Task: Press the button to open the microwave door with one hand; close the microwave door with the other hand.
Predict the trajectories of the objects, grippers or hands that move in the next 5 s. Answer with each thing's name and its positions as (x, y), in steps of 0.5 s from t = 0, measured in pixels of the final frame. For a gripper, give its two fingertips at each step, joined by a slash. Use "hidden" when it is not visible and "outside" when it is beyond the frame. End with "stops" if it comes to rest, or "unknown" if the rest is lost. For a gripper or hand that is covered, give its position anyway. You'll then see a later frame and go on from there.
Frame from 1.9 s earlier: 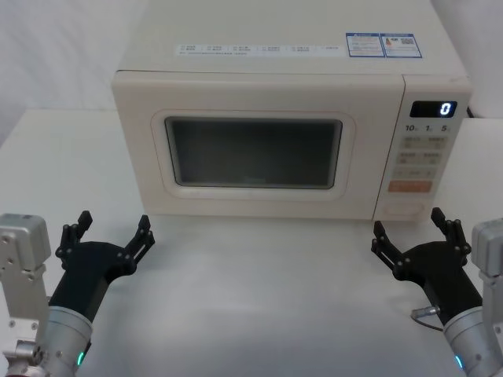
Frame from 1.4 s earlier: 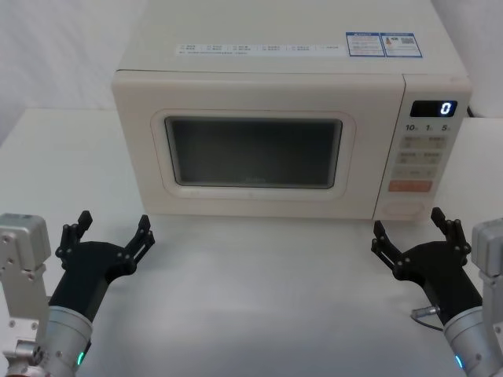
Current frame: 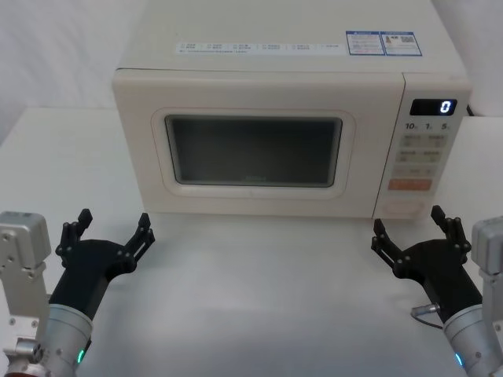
robot's right gripper: (381, 217)/(436, 206) (381, 217)/(436, 206) (390, 214)/(426, 207) (404, 214)/(414, 212) (409, 215)/(411, 214) (410, 218)/(411, 217) (391, 225)/(392, 225) (391, 221)/(392, 221) (396, 214)/(398, 214) (408, 206)/(409, 206) (406, 202)/(408, 202)

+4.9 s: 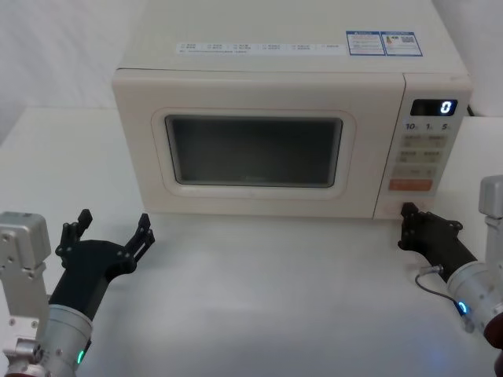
cream microwave door: (258, 144) (258, 144) (257, 144) (256, 144) (257, 155) (230, 200) (177, 226) (156, 229) stops
robot's right gripper: (408, 202)/(409, 202) (403, 203)/(404, 203) (402, 202)/(403, 202) (398, 199)/(399, 199) (395, 194)/(396, 194) (394, 192)/(396, 192) (401, 201)/(402, 201) (406, 208)/(407, 208) (425, 201)/(427, 201) (471, 180)/(473, 179) (476, 172)/(478, 172)

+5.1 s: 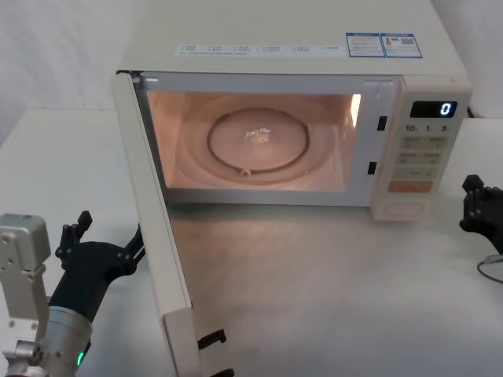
robot's left gripper: (89, 214)/(142, 217) (89, 214)/(142, 217) (89, 214)/(142, 217) (89, 214)/(142, 217) (89, 214)/(142, 217) (89, 214)/(142, 217) (92, 214)/(140, 216) (104, 214)/(127, 216) (113, 218)/(115, 218) (102, 219)/(104, 219) (73, 196)/(75, 196)
robot's right gripper: (472, 173)/(473, 173) (464, 177)/(465, 177) (454, 175)/(472, 173) (443, 175)/(484, 171) stops

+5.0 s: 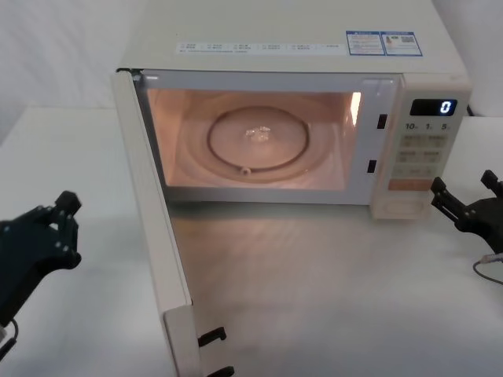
cream microwave door: (157, 229) (157, 229) (198, 224) (230, 213) (249, 193) (259, 173) (260, 164) (260, 157) (259, 150) (259, 147) (258, 145)
robot's left gripper: (73, 196)/(75, 196) (110, 203)/(111, 204) (184, 216)/(186, 217) (258, 217)/(259, 218) (306, 189)/(307, 190) (340, 143)/(341, 144) (369, 137)/(370, 138) (370, 130)/(371, 131) (373, 115)/(375, 116) (375, 106)/(376, 107) (376, 102)/(377, 103)

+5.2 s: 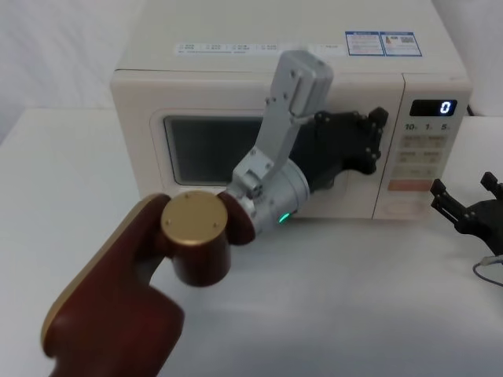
robot's left gripper: (383, 113)/(384, 114) (341, 150)/(342, 151) (241, 166)/(242, 167) (129, 175)/(131, 175) (94, 194)/(96, 194) (93, 201)/(95, 201) (99, 206)/(101, 206) (99, 206)/(100, 206) (94, 203)/(107, 204) (83, 201)/(120, 203) (76, 202)/(127, 204)

